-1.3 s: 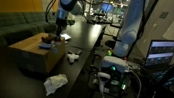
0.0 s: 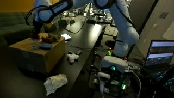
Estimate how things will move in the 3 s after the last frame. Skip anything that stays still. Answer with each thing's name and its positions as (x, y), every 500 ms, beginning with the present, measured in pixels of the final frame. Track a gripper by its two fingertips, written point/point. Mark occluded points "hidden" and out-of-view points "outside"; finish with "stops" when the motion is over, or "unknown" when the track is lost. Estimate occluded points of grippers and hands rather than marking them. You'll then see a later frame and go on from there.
gripper: (36, 37)/(36, 37) (36, 40)/(36, 40) (37, 36)/(34, 39) (36, 27)/(31, 31) (45, 22)/(40, 25) (61, 21)/(56, 23) (77, 22)/(73, 24)

